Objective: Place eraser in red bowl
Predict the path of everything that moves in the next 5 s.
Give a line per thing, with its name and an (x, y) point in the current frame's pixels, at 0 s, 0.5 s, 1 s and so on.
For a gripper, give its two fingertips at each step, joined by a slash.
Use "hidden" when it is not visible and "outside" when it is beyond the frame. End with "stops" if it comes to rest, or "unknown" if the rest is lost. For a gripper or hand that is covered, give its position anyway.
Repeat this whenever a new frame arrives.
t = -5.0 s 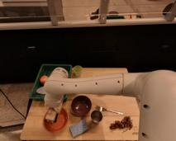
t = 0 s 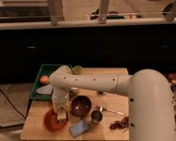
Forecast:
whiteboard eraser: (62, 114) (63, 114) (59, 116) (57, 118) stops
robot's right gripper: (61, 114)/(59, 114) (62, 114)/(58, 114) (65, 115)/(48, 117) (67, 115)/(45, 118) (67, 115)/(45, 118) (67, 114)/(45, 117) stops

